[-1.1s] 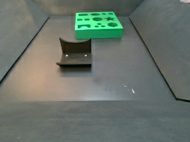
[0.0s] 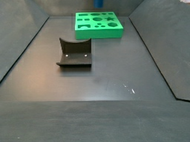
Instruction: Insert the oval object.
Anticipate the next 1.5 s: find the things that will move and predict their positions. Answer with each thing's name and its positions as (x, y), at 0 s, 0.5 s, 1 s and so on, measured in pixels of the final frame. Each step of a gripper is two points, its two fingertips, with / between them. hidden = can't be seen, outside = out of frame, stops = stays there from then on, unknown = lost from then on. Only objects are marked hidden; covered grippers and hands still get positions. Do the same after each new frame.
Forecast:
blue oval peg: (99, 1) (97, 4) (95, 7) (94, 9)
robot gripper: outside outside (90, 4)/(101, 5) (89, 8)/(100, 9)

